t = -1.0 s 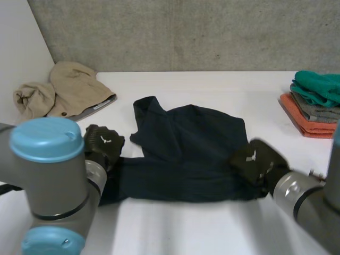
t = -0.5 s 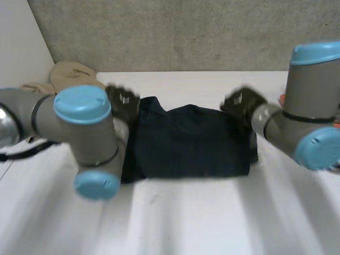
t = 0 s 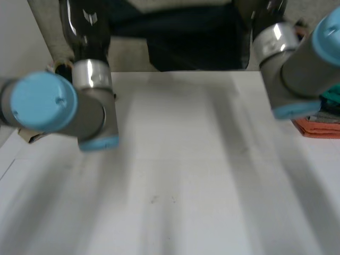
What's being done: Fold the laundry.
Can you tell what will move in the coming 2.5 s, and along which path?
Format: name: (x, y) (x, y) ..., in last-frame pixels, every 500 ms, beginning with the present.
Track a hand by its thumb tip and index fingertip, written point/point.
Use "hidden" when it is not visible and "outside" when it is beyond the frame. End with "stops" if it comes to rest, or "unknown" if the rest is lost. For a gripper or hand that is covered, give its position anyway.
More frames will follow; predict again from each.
dark navy shorts: (183, 36) (174, 134) (174, 179) (169, 181) (168, 179) (167, 178)
left robot hand: (109, 11)/(104, 2) (125, 163)/(121, 149) (124, 184)/(118, 166) (144, 113)/(154, 99) (131, 126)/(138, 113) (119, 138)/(122, 127)
right robot hand: (236, 8)/(234, 1) (225, 150)/(220, 140) (242, 200)/(236, 190) (238, 199)/(233, 189) (237, 202)/(232, 192) (236, 204)/(231, 195)

